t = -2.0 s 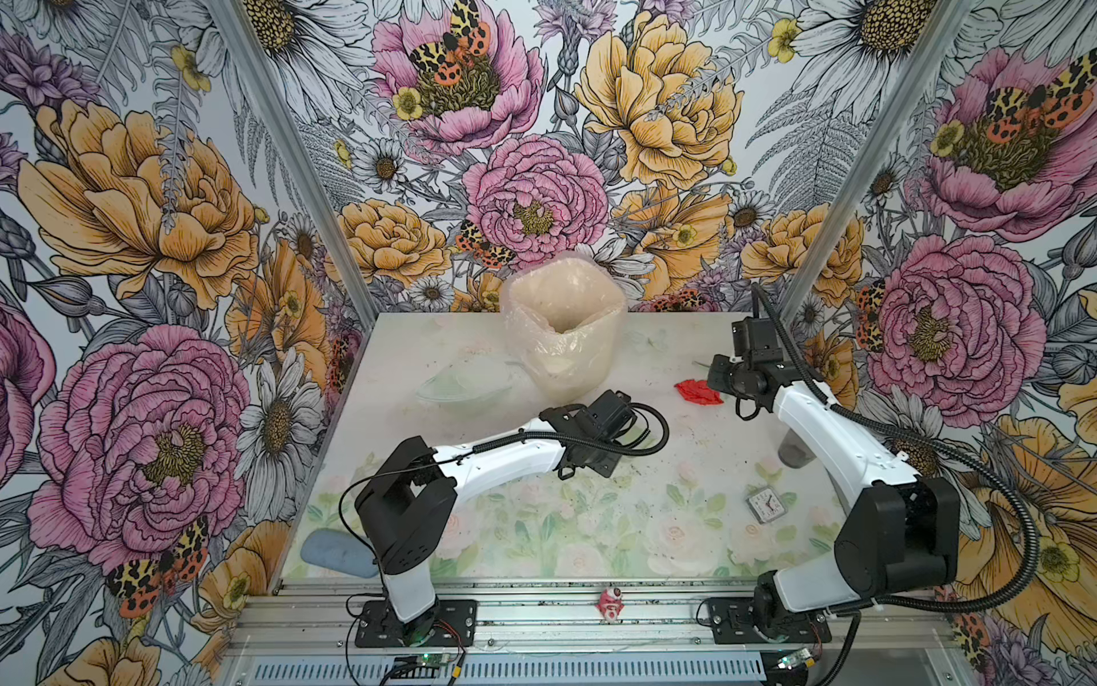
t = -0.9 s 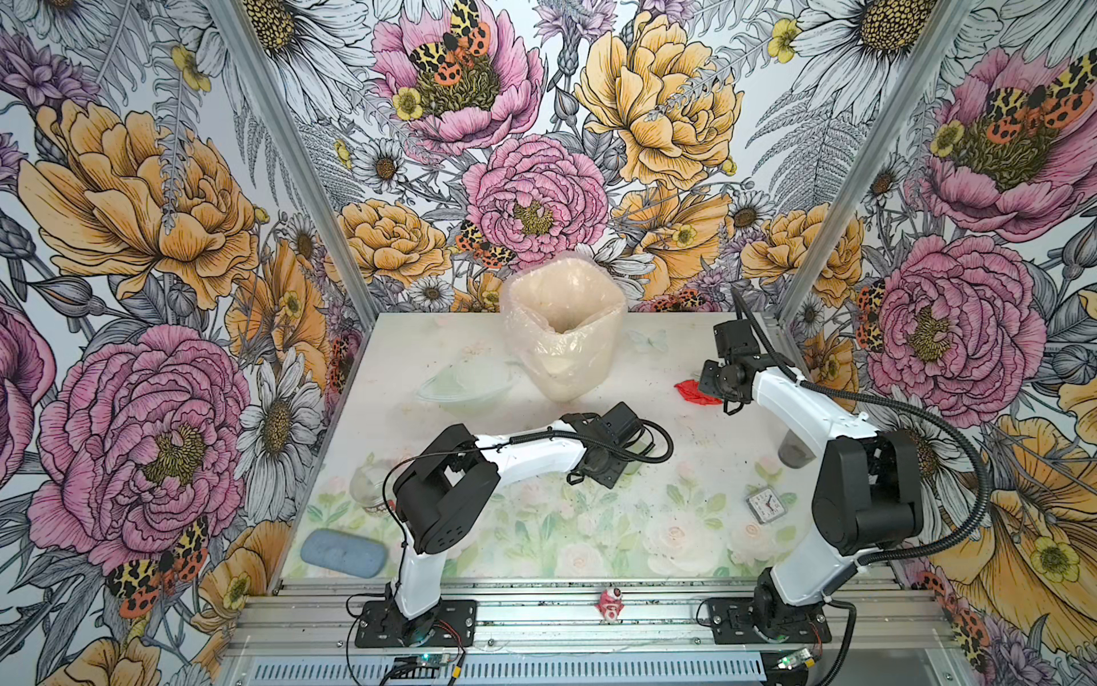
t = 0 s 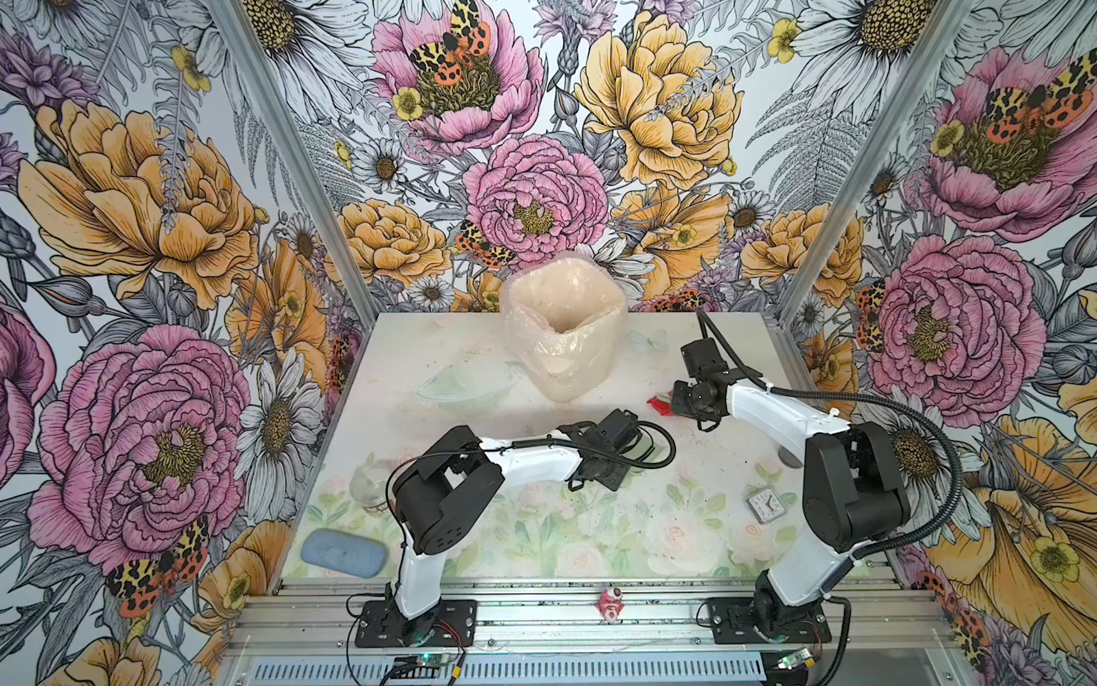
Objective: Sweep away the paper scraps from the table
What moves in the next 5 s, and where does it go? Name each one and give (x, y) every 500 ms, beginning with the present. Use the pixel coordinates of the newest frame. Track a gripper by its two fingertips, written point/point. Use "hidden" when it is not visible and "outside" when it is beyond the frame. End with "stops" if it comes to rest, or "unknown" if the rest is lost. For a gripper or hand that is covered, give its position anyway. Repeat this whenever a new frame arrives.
red paper scrap: (667, 406) (644, 442) (643, 443) (645, 435) (662, 368) (609, 301) (588, 277) (580, 274) (576, 268) (571, 268) (560, 302)
pale green dustpan: (634, 444) (634, 444) (634, 444) (637, 436) (654, 373) (603, 306) (584, 283) (584, 278) (584, 272) (580, 270) (576, 263)
small pale green brush: (675, 401) (662, 432) (672, 413) (690, 388) (716, 369) (717, 376) (714, 383) stops
robot's left gripper: (610, 467)/(616, 471) (612, 467)/(619, 471) (613, 467)/(620, 471) (616, 453)/(623, 457) (629, 391)/(637, 396) (576, 329)/(585, 332) (565, 304)/(572, 303) (573, 305)/(577, 301) (571, 298)/(573, 292) (568, 300)/(569, 293) (567, 291)/(567, 284)
robot's right gripper: (680, 407)/(688, 409) (660, 439)/(668, 440) (669, 446)/(677, 448) (698, 393)/(705, 396) (729, 370)/(737, 373) (726, 380)/(734, 383) (724, 389)/(731, 392) stops

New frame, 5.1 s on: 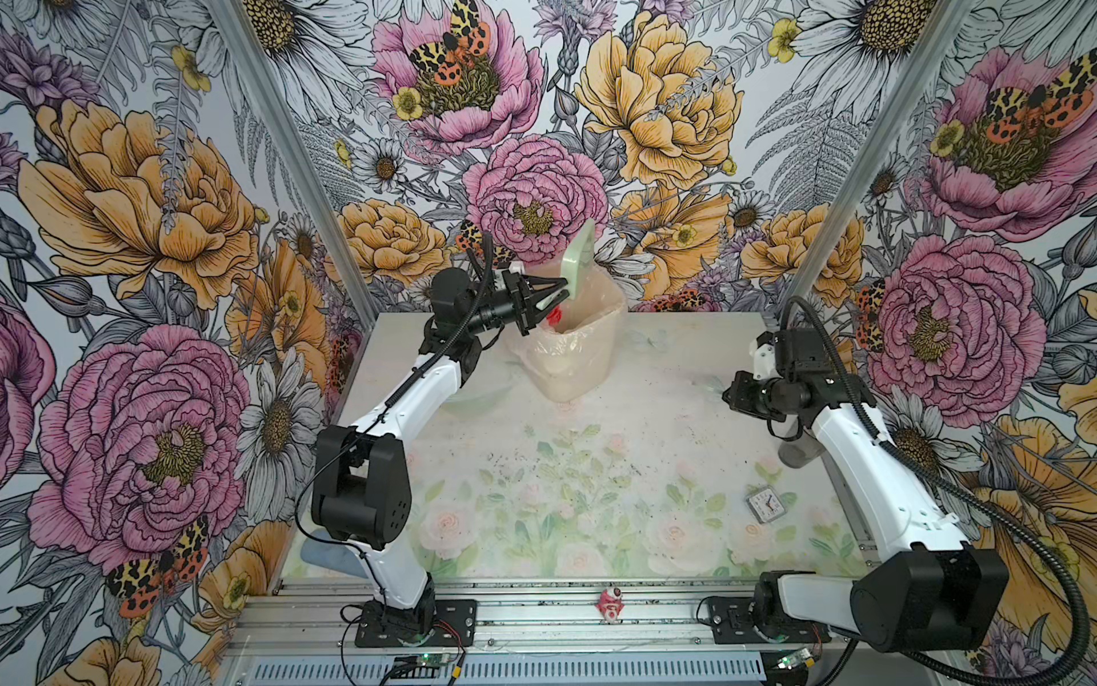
pale green dustpan: (576, 261) (599, 250) (628, 342) (612, 398) (593, 420) (603, 433) (621, 445) stops
small pale green brush: (718, 389) (720, 391) (717, 387) (710, 392) (692, 402) (683, 414) (679, 426) (658, 436) (635, 445) stops
robot's left gripper: (568, 291)/(567, 283) (584, 284)/(584, 277) (622, 369)/(629, 368) (595, 428)/(602, 430) (571, 450)/(578, 454) (580, 448)/(587, 452) (602, 467)/(609, 472) (596, 462)/(614, 473) (558, 455)/(581, 465) (532, 451)/(560, 459) (482, 422)/(529, 428)
robot's right gripper: (726, 396)/(734, 399) (727, 396)/(735, 399) (727, 394)/(735, 397) (725, 398)/(733, 401) (695, 409)/(703, 412) (693, 412)/(701, 415) (686, 426)/(693, 429) (655, 429)/(663, 432) (629, 436)/(642, 440) (624, 436)/(640, 440) (678, 382)/(697, 381)

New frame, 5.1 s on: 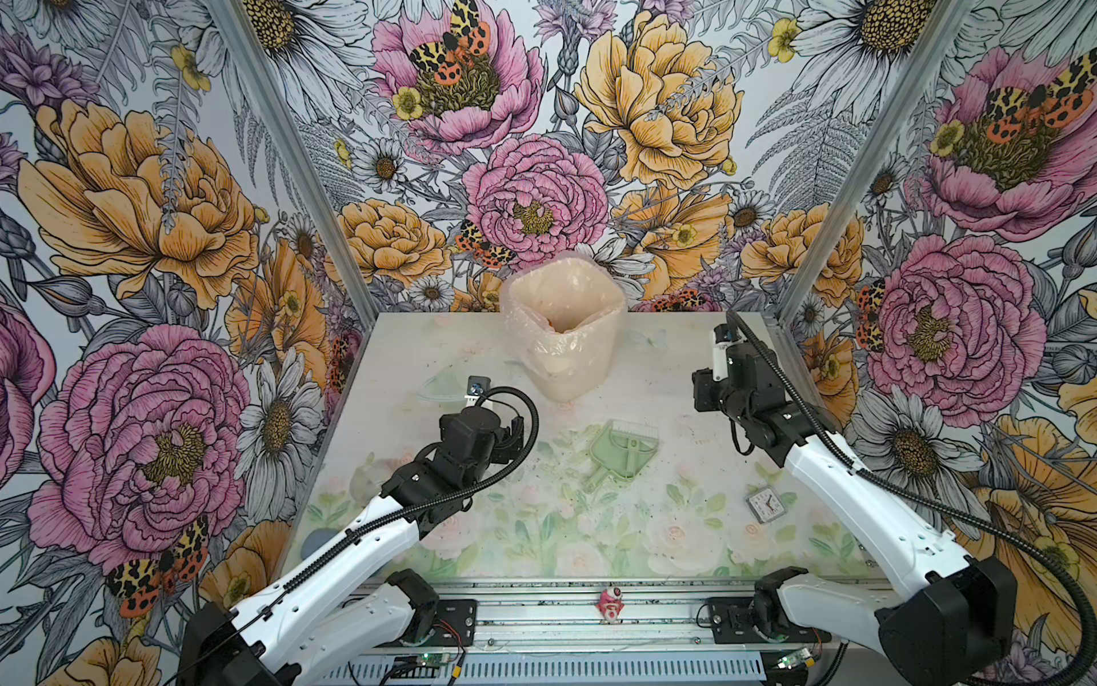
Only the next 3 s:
robot's left gripper: (469, 415)/(516, 420) (446, 403)/(493, 409) (427, 409)/(473, 412) (416, 403)/(462, 403) (415, 405)/(459, 404) (416, 403)/(458, 401) (422, 397)/(464, 395)
robot's right gripper: (694, 377)/(713, 375) (716, 404)/(734, 403) stops

